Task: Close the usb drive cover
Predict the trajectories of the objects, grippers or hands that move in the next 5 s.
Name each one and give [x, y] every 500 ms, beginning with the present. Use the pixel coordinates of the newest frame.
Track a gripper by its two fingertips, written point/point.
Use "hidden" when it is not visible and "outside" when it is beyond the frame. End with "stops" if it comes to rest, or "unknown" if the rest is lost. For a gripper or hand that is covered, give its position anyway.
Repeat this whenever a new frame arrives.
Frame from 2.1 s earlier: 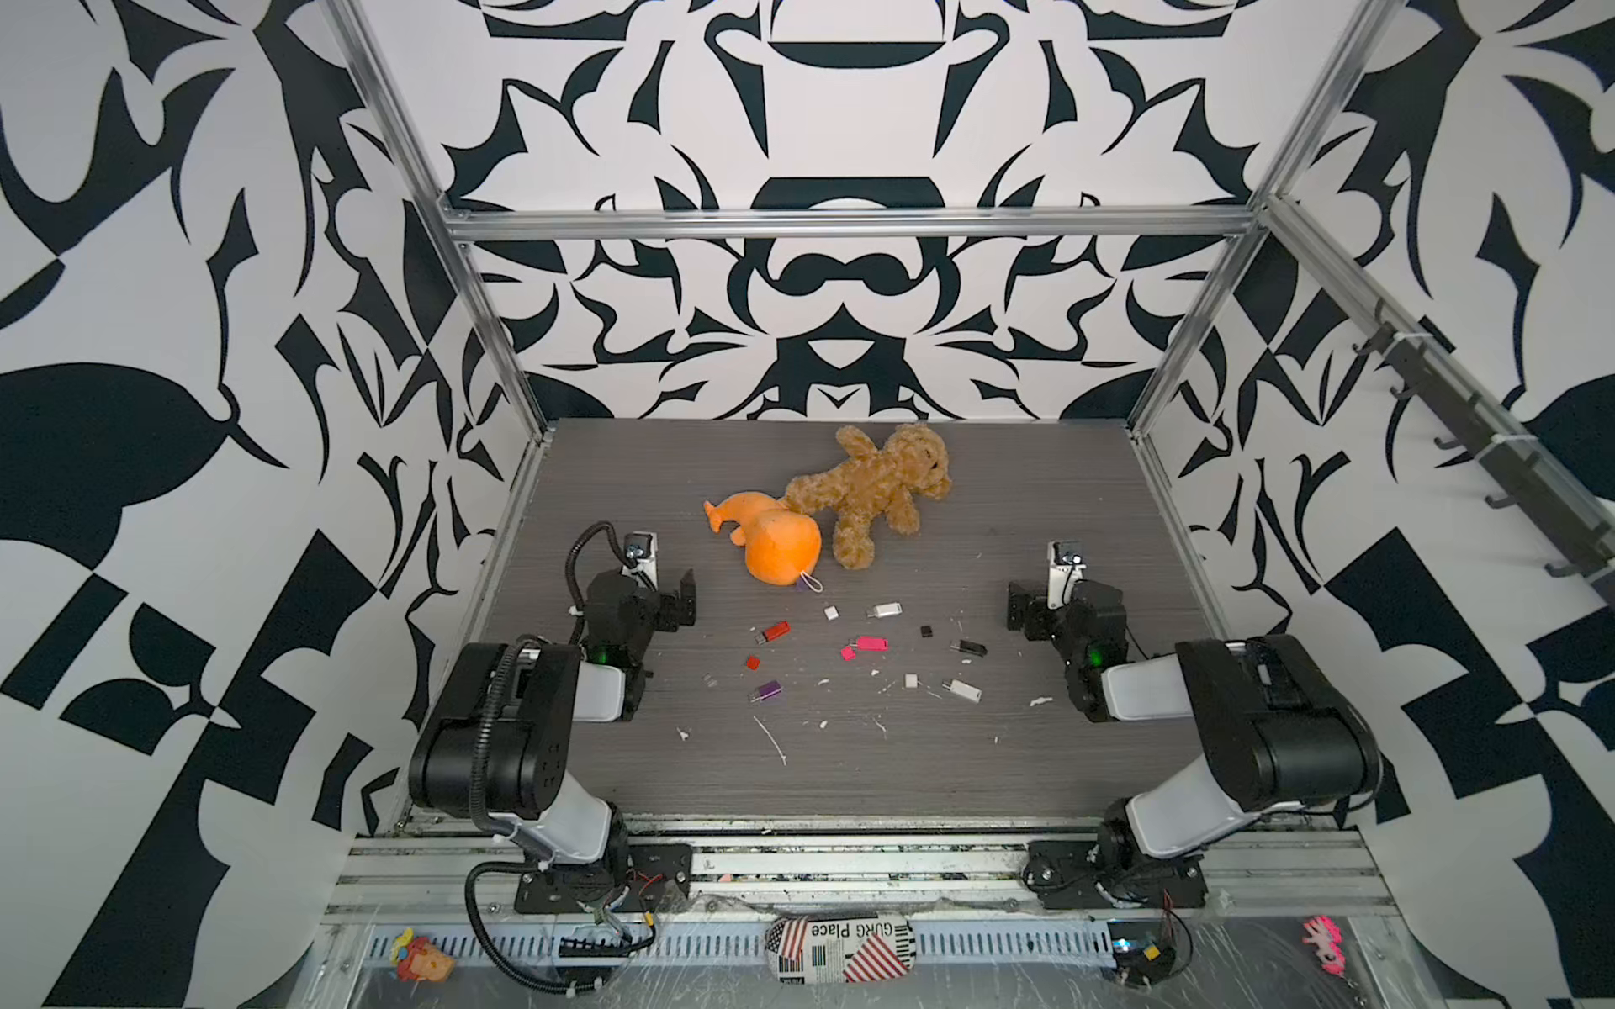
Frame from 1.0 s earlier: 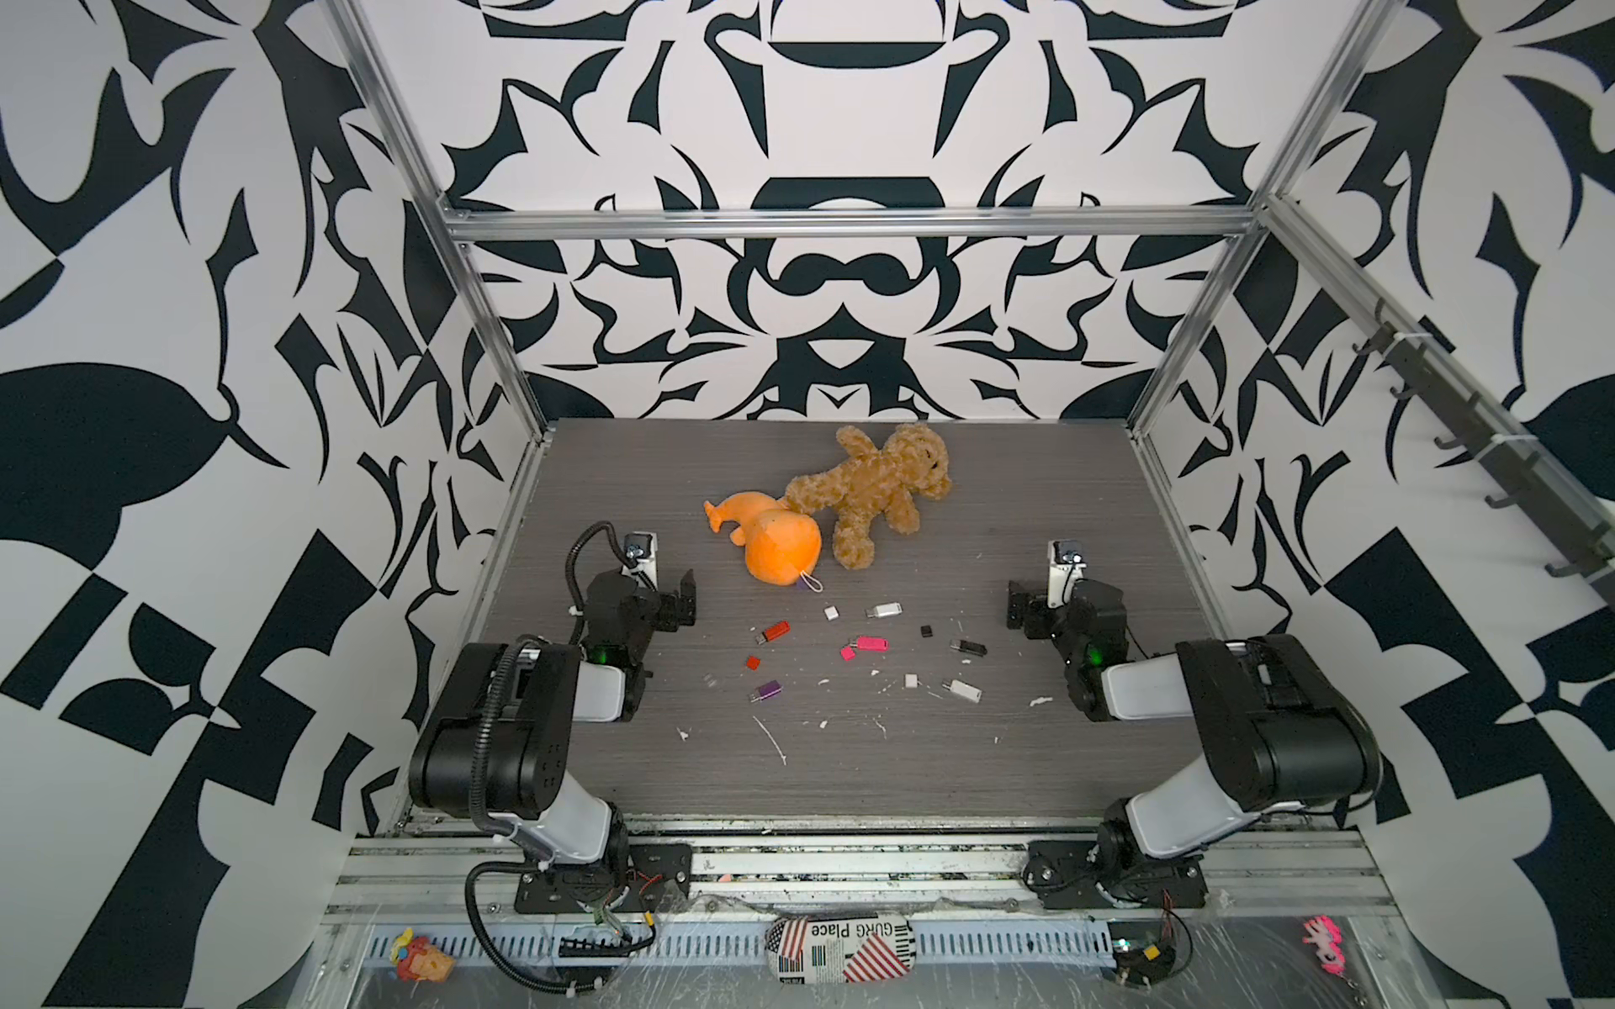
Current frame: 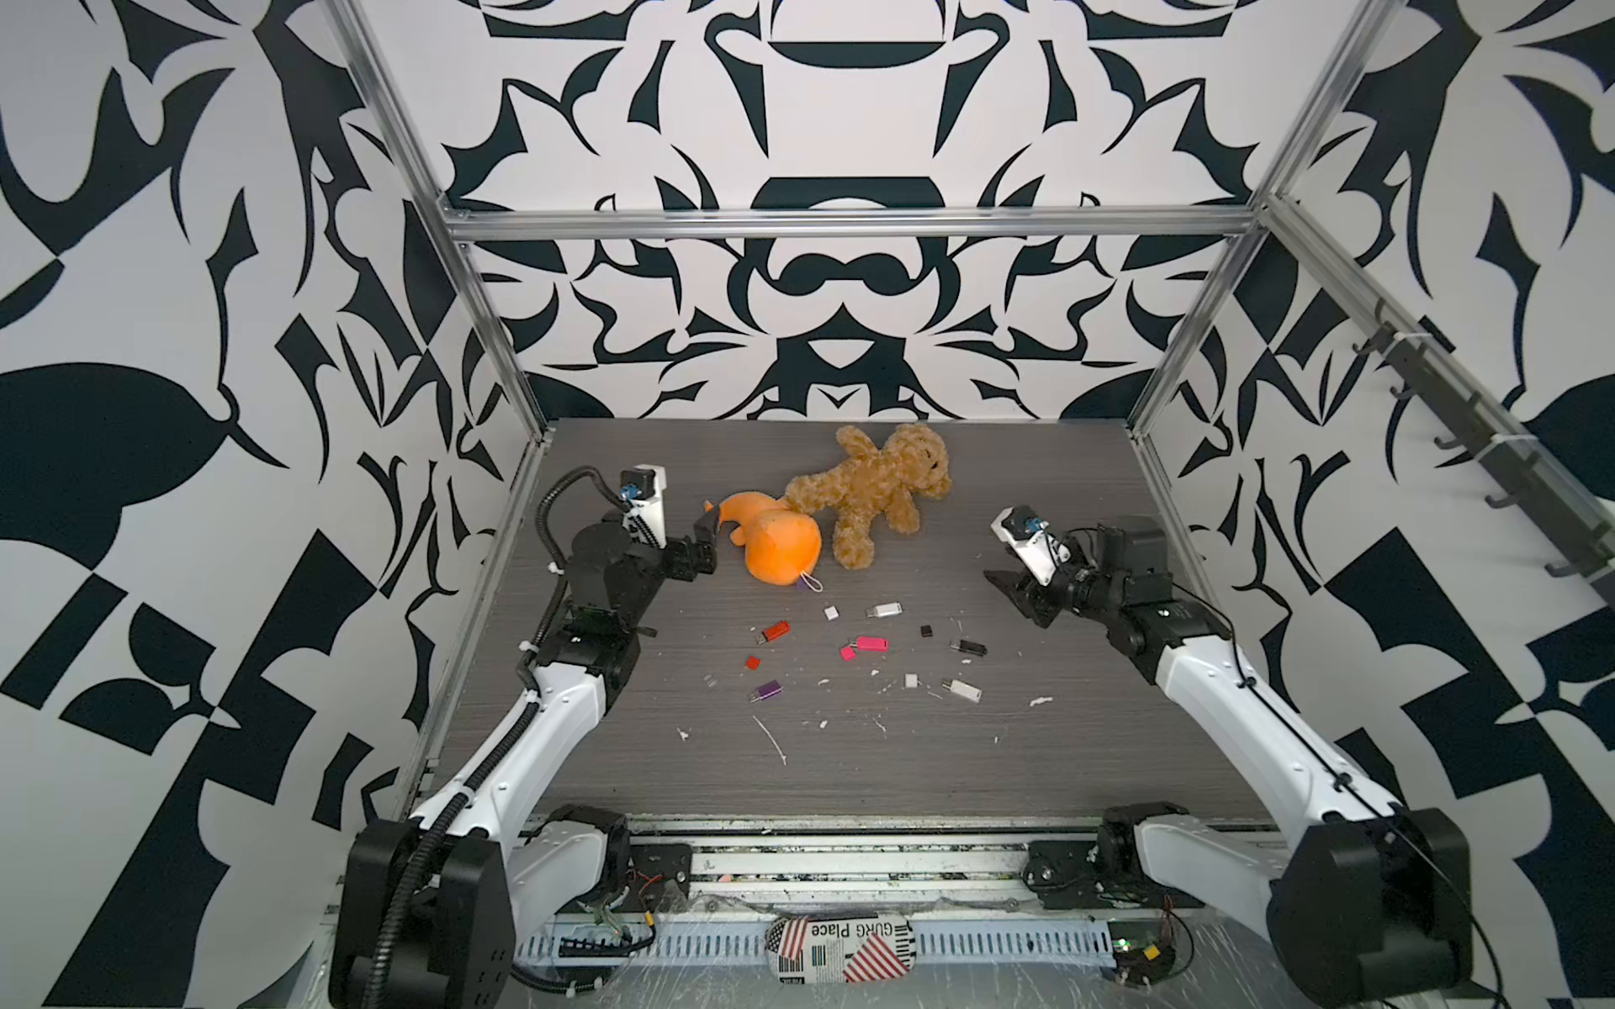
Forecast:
robot's left gripper: [667, 507]/[726, 517] [726, 534]/[775, 546] [718, 540]/[768, 549] [720, 548]/[769, 557] [720, 550]/[769, 558] [721, 552]/[770, 559] [762, 563]/[798, 568] [847, 608]/[862, 609] [872, 614]/[881, 614] stops
robot's right gripper: [985, 576]/[1004, 552] [946, 696]/[948, 664] [931, 706]/[930, 676] [921, 694]/[920, 669] [915, 687]/[913, 667] [914, 684]/[913, 673] [909, 666]/[908, 656] [898, 642]/[898, 631] [889, 621]/[890, 610] stops

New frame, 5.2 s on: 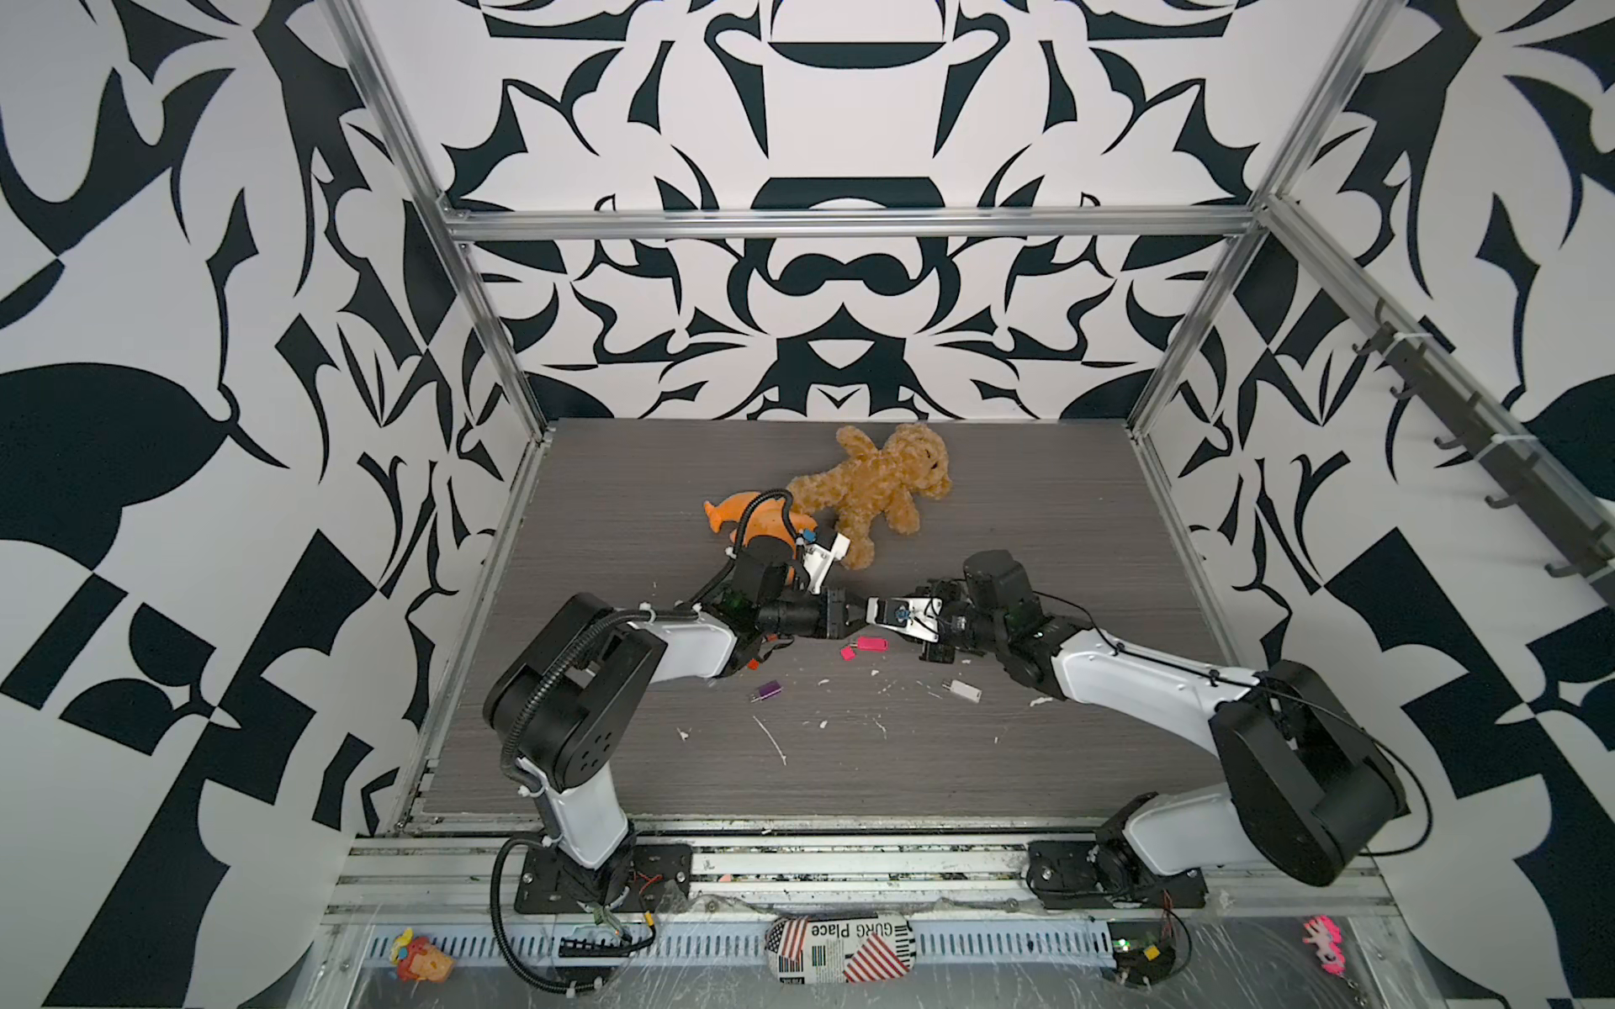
robot's right gripper: [882, 618]/[883, 607] [911, 644]/[915, 609] [966, 695]/[970, 661] [970, 708]/[976, 679] [963, 694]/[968, 673] [963, 691]/[966, 676] [957, 673]/[960, 662] [914, 649]/[916, 637] [903, 624]/[907, 613] stops

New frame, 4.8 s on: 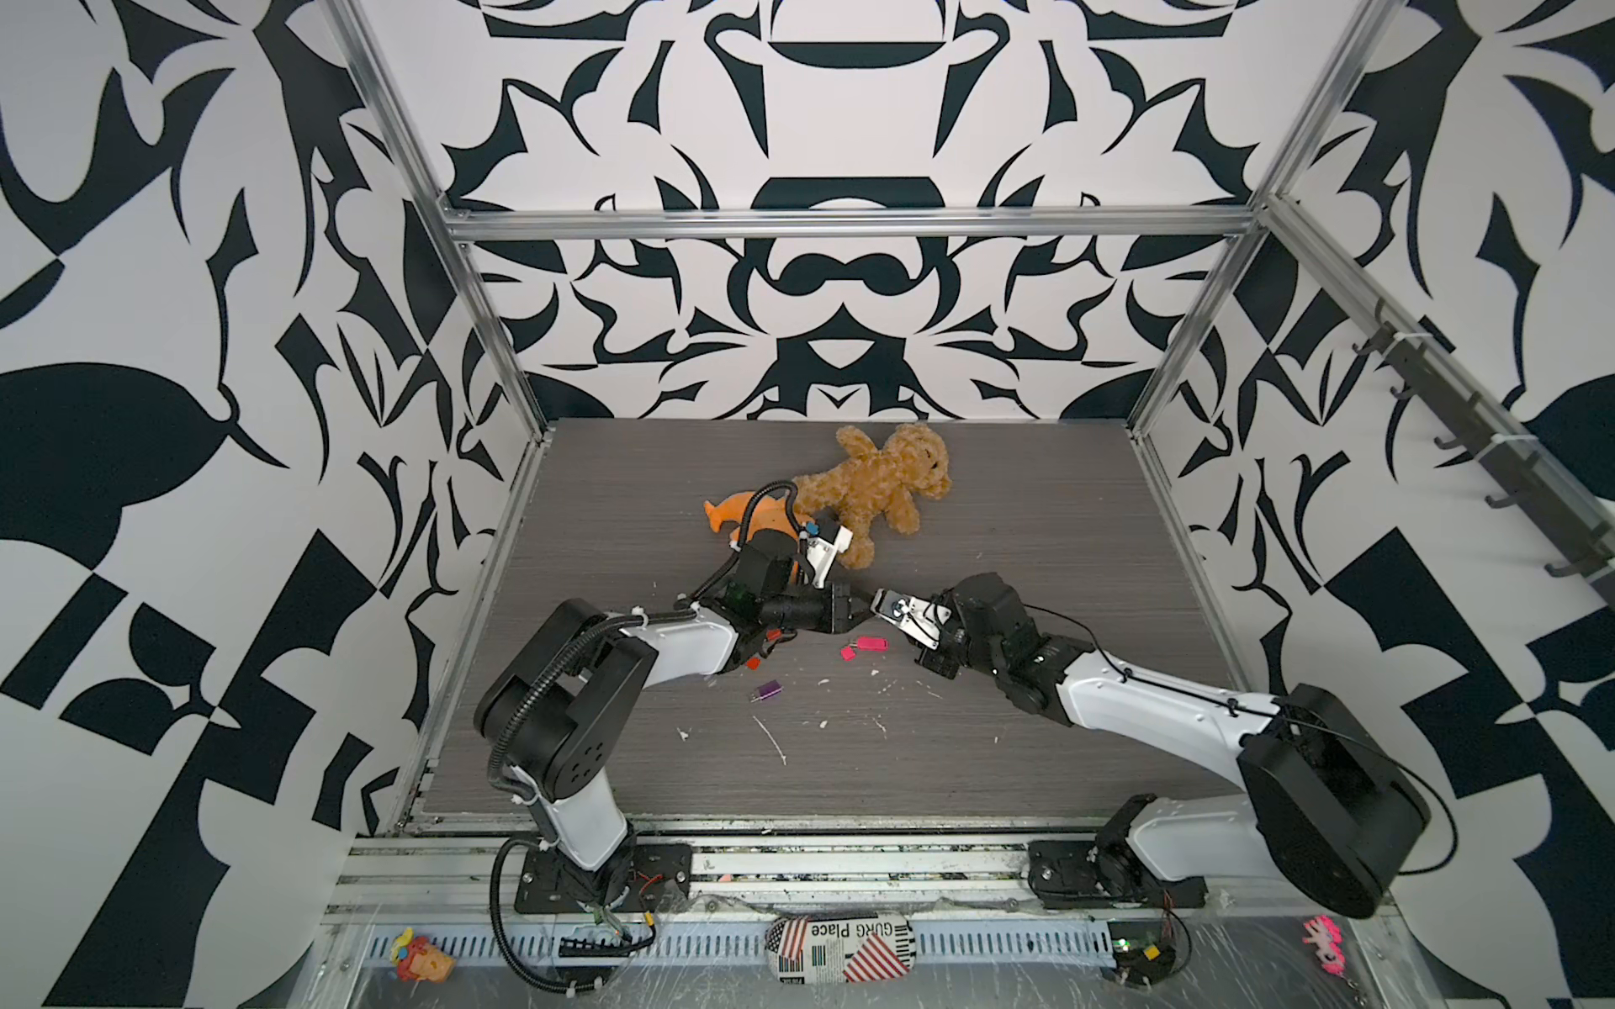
robot's left gripper: [881, 609]/[883, 609] [882, 610]/[884, 610] [882, 615]/[885, 615] [881, 621]/[883, 621] [882, 620]/[884, 620] [883, 621]/[885, 622] [886, 625]/[889, 625] [876, 600]/[891, 605] [825, 563]/[846, 568] [822, 525]/[843, 531] [833, 527]/[853, 532]
robot's right gripper: [900, 621]/[904, 610] [899, 620]/[903, 611] [897, 624]/[900, 613] [893, 626]/[896, 615] [892, 624]/[894, 613] [892, 624]/[893, 613] [899, 629]/[901, 619] [932, 633]/[934, 623] [955, 664]/[957, 652] [950, 692]/[950, 680] [955, 711]/[955, 697]

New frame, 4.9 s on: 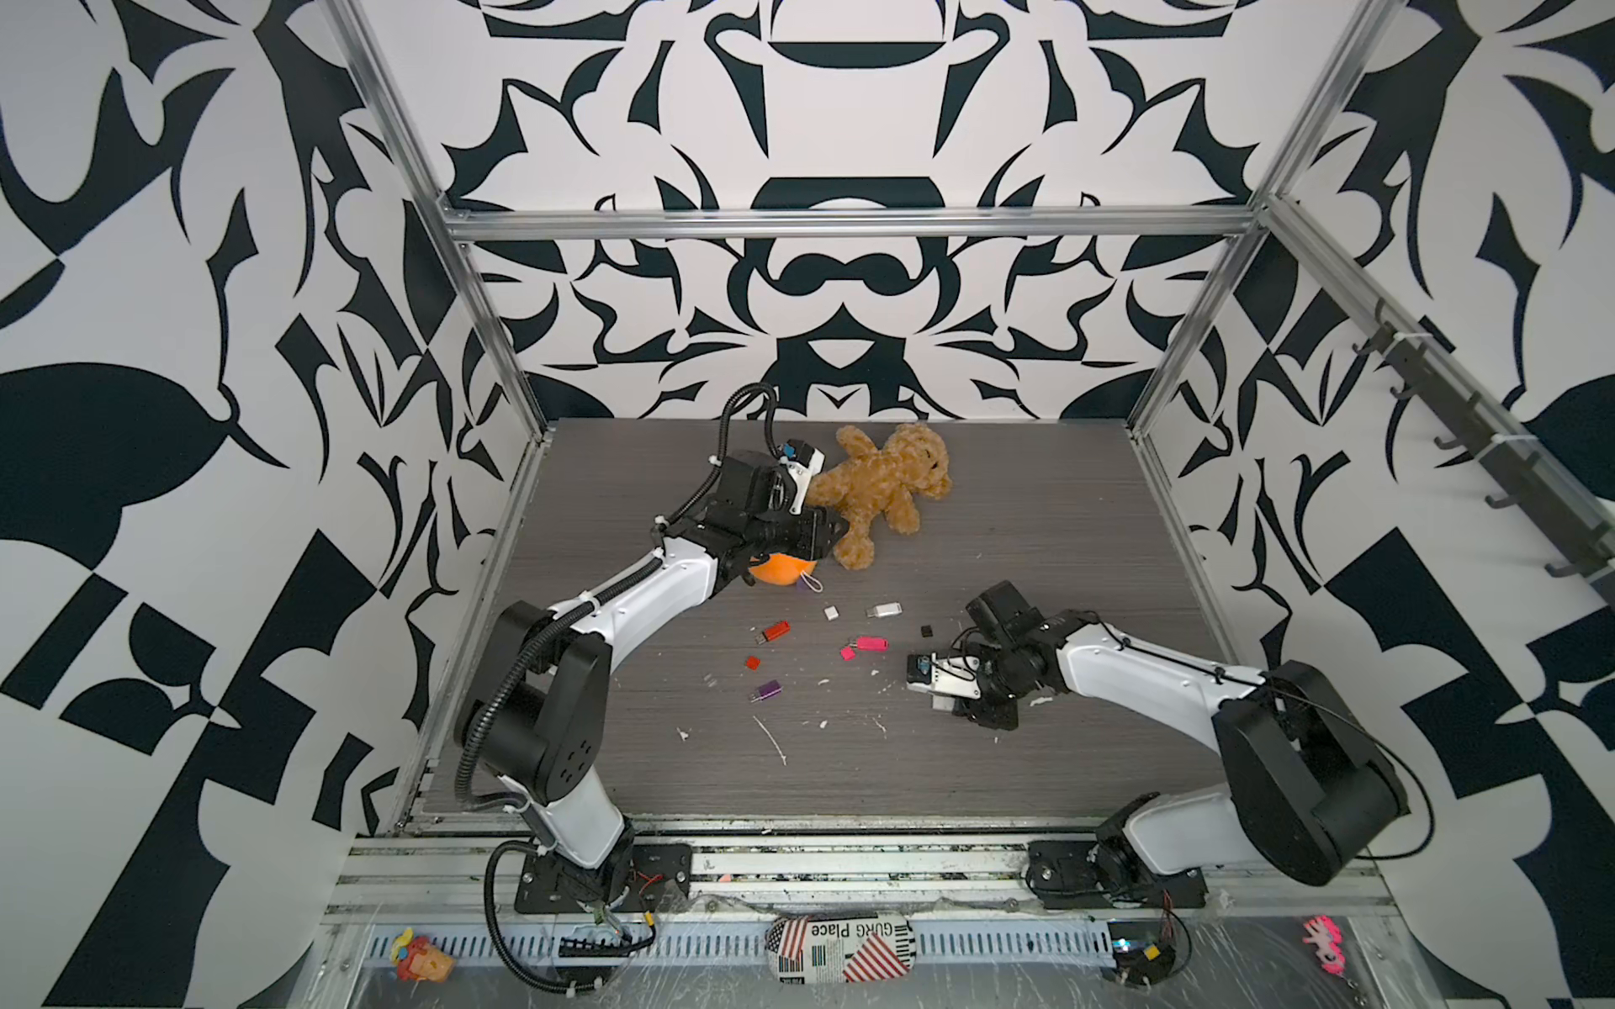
robot's left gripper: [830, 526]/[851, 531] [836, 531]/[856, 535] [839, 551]/[858, 554] [846, 581]/[862, 581] [842, 573]/[857, 574] [838, 570]/[854, 571] [837, 569]/[853, 570] [837, 569]/[853, 570] [837, 569]/[853, 570] [850, 578]/[866, 579] [872, 600]/[888, 600]
robot's right gripper: [954, 711]/[954, 697] [958, 713]/[957, 679] [951, 637]/[956, 602] [933, 631]/[933, 600] [932, 638]/[929, 610] [930, 640]/[927, 618] [928, 635]/[926, 622] [929, 637]/[926, 621] [928, 635]/[927, 625] [922, 626]/[922, 616] [915, 625]/[915, 614]

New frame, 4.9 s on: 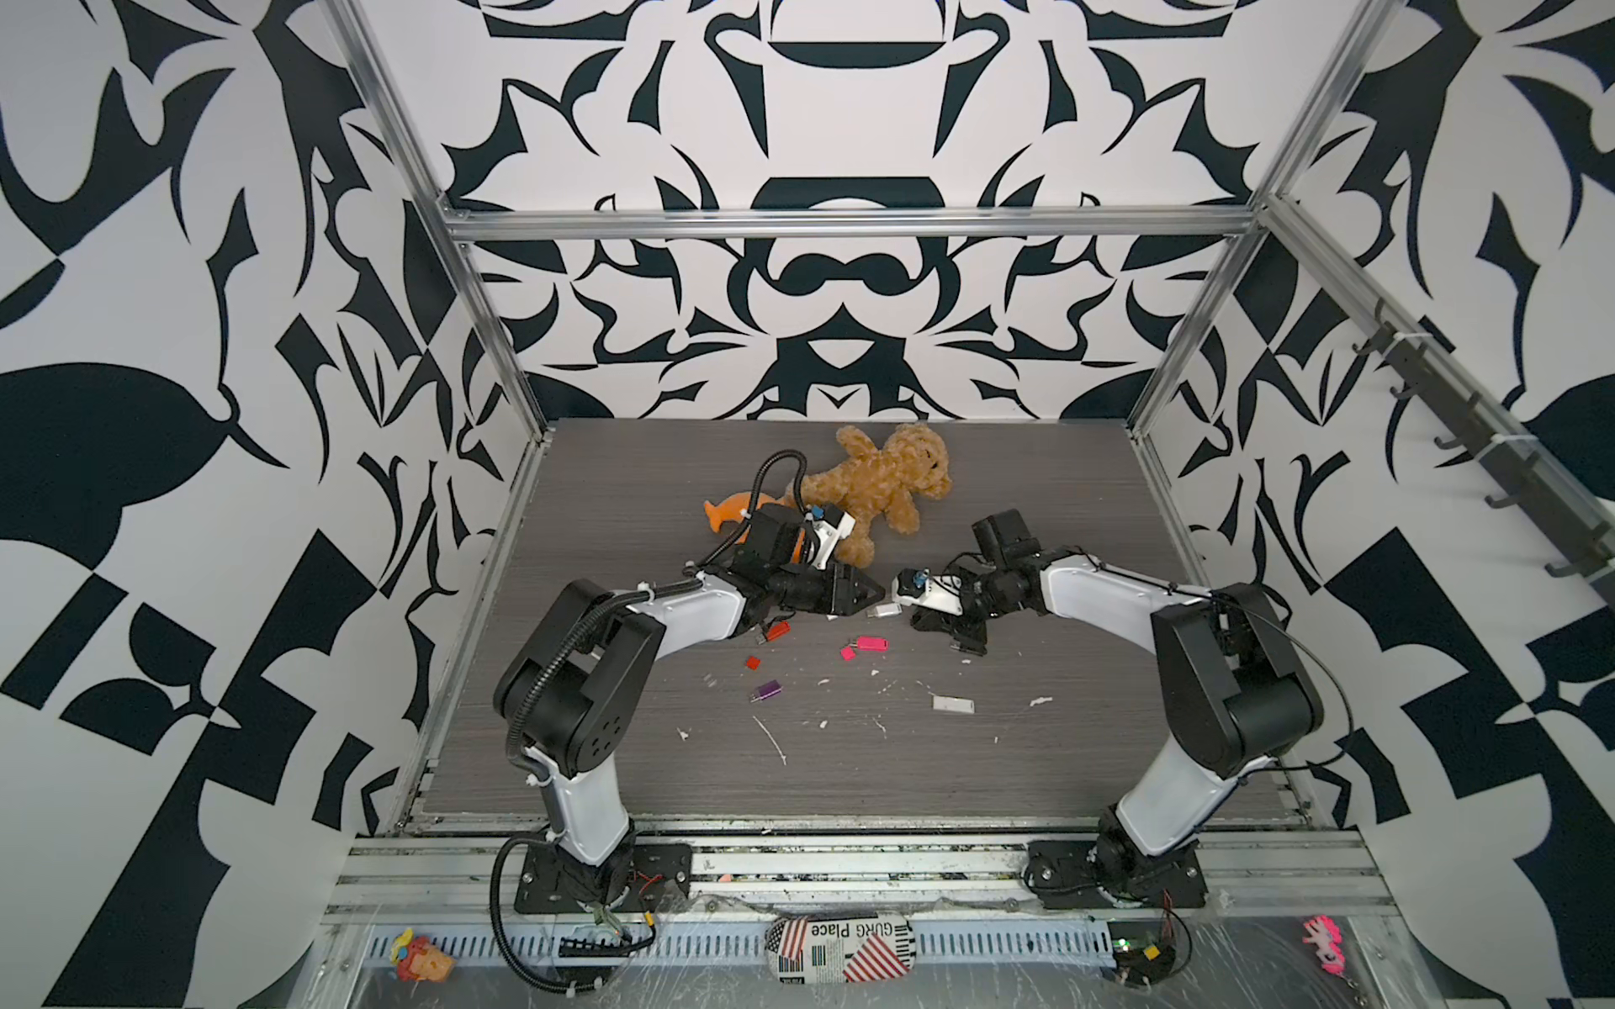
black USB cap: [913, 621] [908, 615] [906, 608] [905, 604] [904, 600] stops
robot's left gripper: [869, 597]/[885, 597] [878, 604]/[894, 603] [889, 607]/[903, 605] [894, 601]/[904, 600] stops
robot's right gripper: [917, 625]/[917, 614] [911, 617]/[912, 606] [907, 610]/[909, 599] [903, 608]/[905, 597] [902, 601]/[905, 590] [903, 599]/[905, 587] [902, 606]/[907, 583] [945, 622]/[949, 594] [966, 656]/[970, 632] stops

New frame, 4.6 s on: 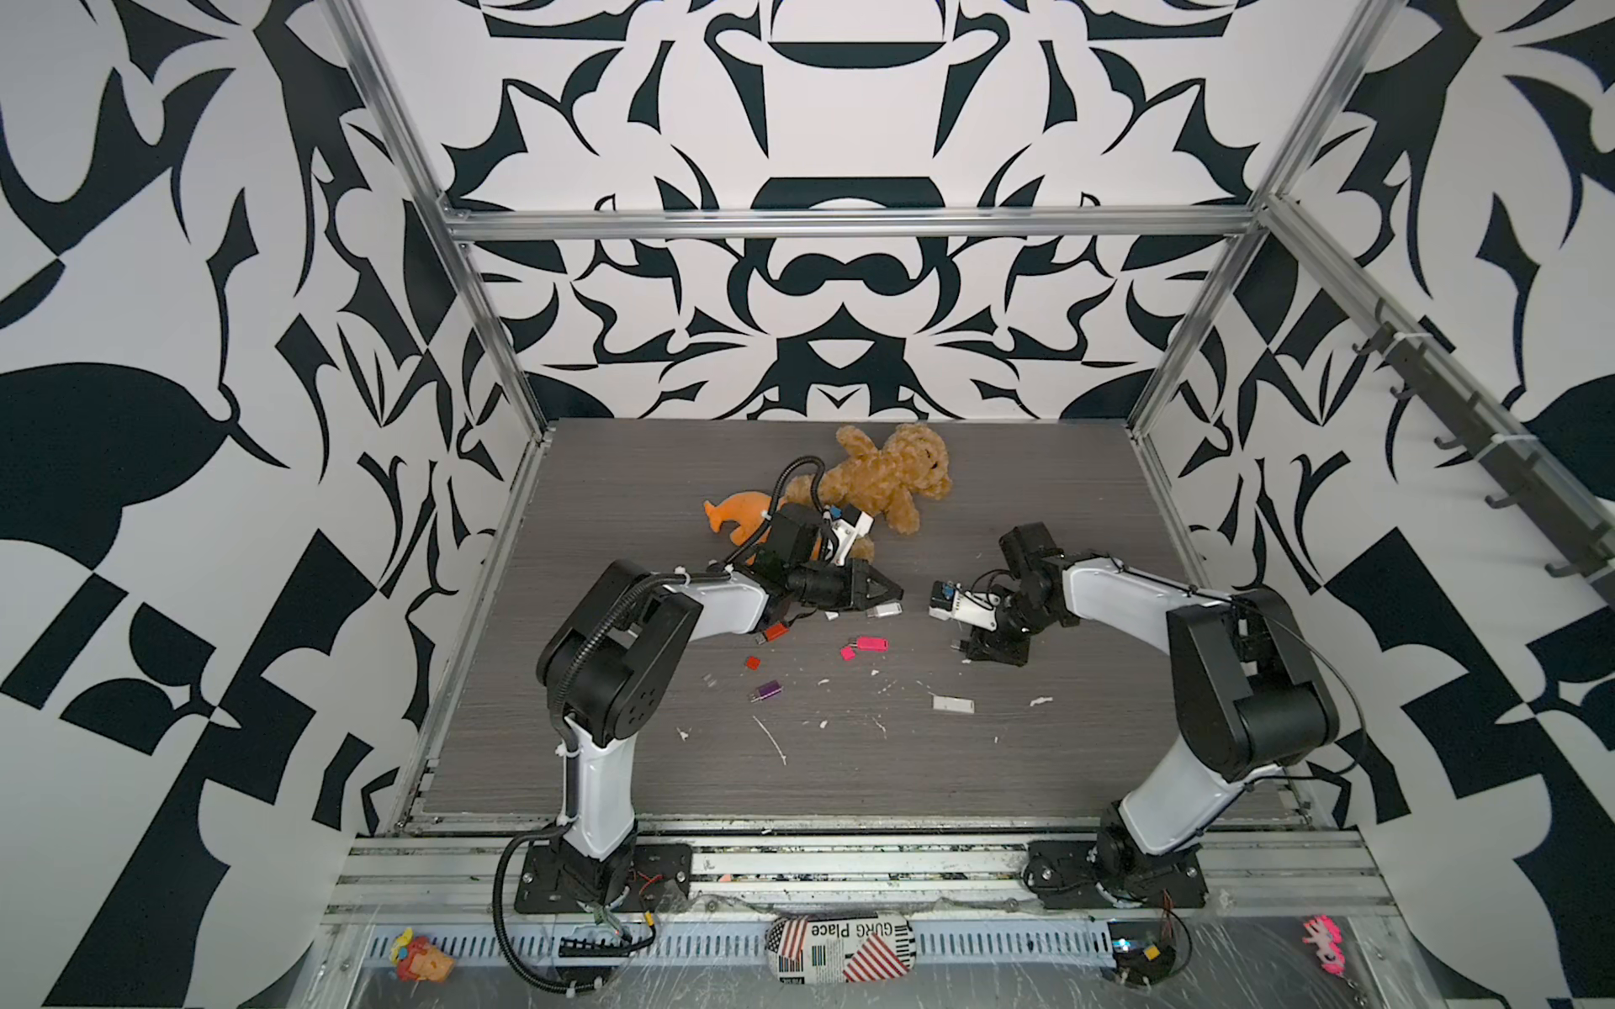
black USB drive: [972, 646] [962, 637] [953, 627] [931, 613] [920, 600] [918, 597] [918, 596] [917, 594] stops
robot's right gripper: [972, 654]/[975, 636] [973, 650]/[975, 642] [961, 635]/[963, 627] [926, 621]/[928, 612] [921, 602]/[925, 593] [921, 601]/[925, 593] [917, 602]/[921, 594] [915, 601]/[918, 592] [910, 598]/[913, 589] stops

